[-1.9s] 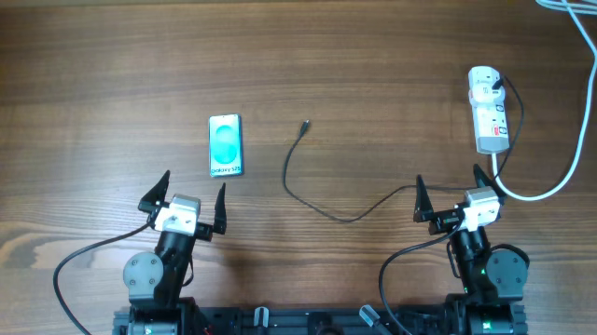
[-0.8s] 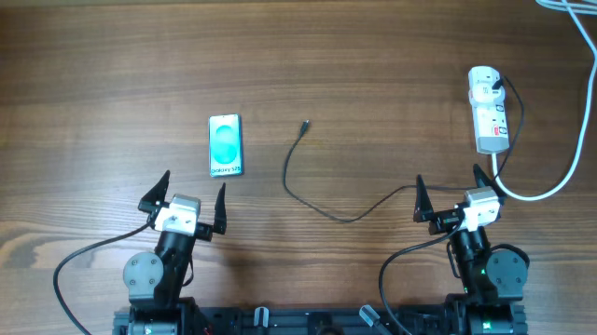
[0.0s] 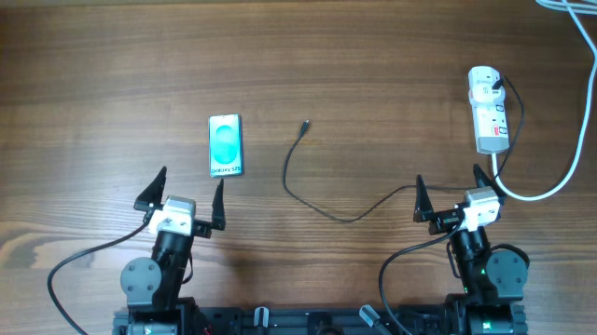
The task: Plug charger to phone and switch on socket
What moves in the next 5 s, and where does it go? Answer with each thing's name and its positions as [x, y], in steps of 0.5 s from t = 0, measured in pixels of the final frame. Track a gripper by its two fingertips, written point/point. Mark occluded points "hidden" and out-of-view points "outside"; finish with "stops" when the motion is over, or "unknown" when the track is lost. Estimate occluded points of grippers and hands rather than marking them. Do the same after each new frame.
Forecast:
robot's left gripper: [167, 168]/[219, 179] [157, 100]/[211, 109] [167, 69]/[216, 69] [194, 79]/[238, 76] [194, 128]/[236, 119] [196, 139]/[237, 132] [204, 138]/[245, 133] [206, 143]/[245, 139] [205, 144]/[245, 140] [206, 144]/[244, 140] [211, 143]/[239, 140]

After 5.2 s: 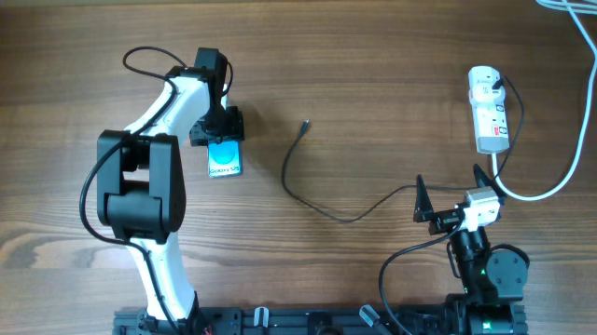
blue-screen phone: [223, 146] [228, 142] [228, 139] [228, 139] [230, 139] [231, 140] [231, 142] [231, 140] [237, 131] [253, 128] [260, 121]
robot's left gripper: [211, 143]/[239, 140] [214, 138]/[242, 133] [213, 142]/[248, 135] [210, 141]/[244, 136] [216, 144]/[249, 138] [220, 144]/[246, 139] [219, 147]/[245, 142] [219, 143]/[244, 138] [222, 127]/[248, 118] [249, 131]/[271, 115] [258, 130]/[269, 103]

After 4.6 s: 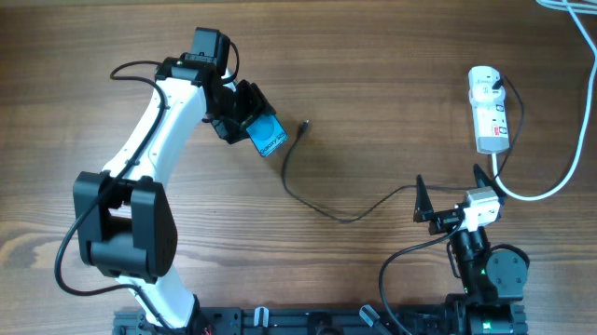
blue-screen phone: [257, 128] [261, 119] [264, 109] [266, 97] [266, 95] [266, 95] [266, 95] [266, 95] [266, 95] [258, 100] [248, 105]
robot's left gripper: [252, 132]/[273, 114] [259, 128]/[268, 99] [266, 124]/[269, 93] [266, 113]/[266, 79] [267, 112]/[266, 78] [267, 112]/[266, 78] [267, 112]/[266, 78] [266, 112]/[266, 78] [266, 112]/[266, 78] [266, 112]/[266, 78] [252, 116]/[257, 86]
robot's right gripper: [420, 176]/[472, 166] [420, 176]/[472, 166] [420, 176]/[472, 166] [420, 176]/[472, 166] [420, 176]/[472, 166] [420, 176]/[472, 166] [420, 176]/[472, 166] [420, 176]/[472, 166] [420, 176]/[472, 166] [420, 176]/[472, 166] [408, 181]/[455, 169]

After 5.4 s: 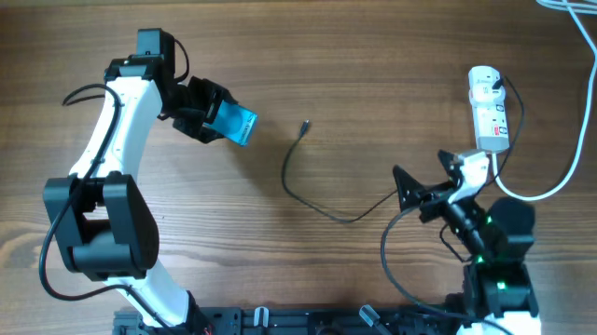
blue-screen phone: [229, 120] [204, 133] [202, 134] [207, 133] stops
robot's left gripper: [223, 132]/[235, 106] [193, 140]/[211, 118] [191, 141]/[209, 119] [195, 139]/[214, 118] stops
robot's right gripper: [396, 168]/[437, 153] [384, 155]/[417, 146] [382, 116]/[407, 116] [352, 105]/[388, 117] [302, 100]/[331, 109] [298, 126]/[313, 131] [294, 128]/[306, 132] [296, 128]/[297, 128] [290, 132]/[296, 132] [288, 134]/[294, 135] [295, 126]/[295, 127]

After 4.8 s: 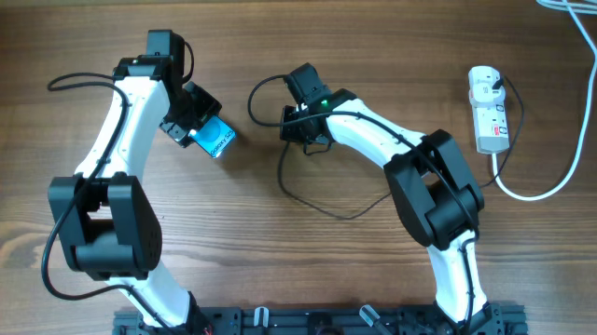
blue-screen phone: [207, 132] [207, 131] [208, 130] [210, 130] [224, 128] [242, 125] [253, 125] [263, 129] [265, 129] [266, 129] [271, 128]
black charger cable: [392, 193] [402, 189] [411, 191] stops
robot's left gripper: [195, 137]/[214, 116] [195, 136]/[214, 115] [196, 136]/[215, 114] [198, 135]/[217, 114] [202, 134]/[220, 112] [235, 137]/[246, 111] [252, 139]/[259, 111] [263, 142]/[271, 114] [267, 143]/[274, 115] [267, 143]/[274, 114] [267, 148]/[277, 109]
robot's right gripper: [290, 133]/[291, 133] [294, 104]/[295, 104] [297, 125]/[298, 125] [311, 134]/[314, 134] [304, 125]/[324, 131] [285, 120]/[300, 129] [271, 123]/[285, 131] [270, 129]/[276, 132] stops

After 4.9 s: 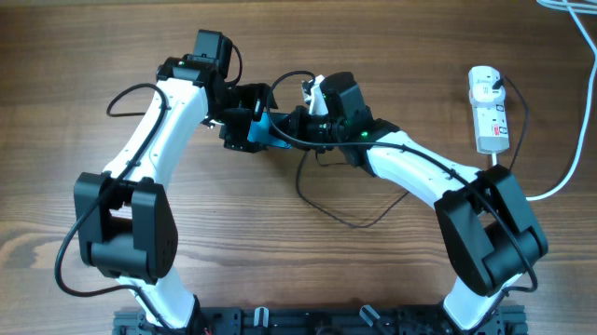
blue-screen phone: [269, 129] [278, 122] [337, 96] [357, 85] [349, 84] [346, 85] [343, 86] [331, 85] [304, 87] [276, 81] [263, 76]
robot's left gripper: [267, 147]/[277, 110] [266, 149]/[278, 105] [279, 110]/[298, 69] [296, 98]/[311, 55] [315, 86]/[327, 53] [337, 85]/[344, 69] [339, 80]/[342, 74] [338, 79]/[339, 78] [297, 82]/[297, 80] [283, 78]/[283, 77] [263, 69]/[263, 68]
robot's right gripper: [272, 131]/[273, 131] [280, 121]/[281, 122] [339, 111]/[339, 112] [375, 92]/[375, 93] [353, 90]/[352, 91] [347, 88]/[347, 89] [342, 87]/[342, 88] [345, 75]/[336, 94] [337, 84]/[332, 107] [325, 106]/[333, 118] [328, 104]/[341, 113]

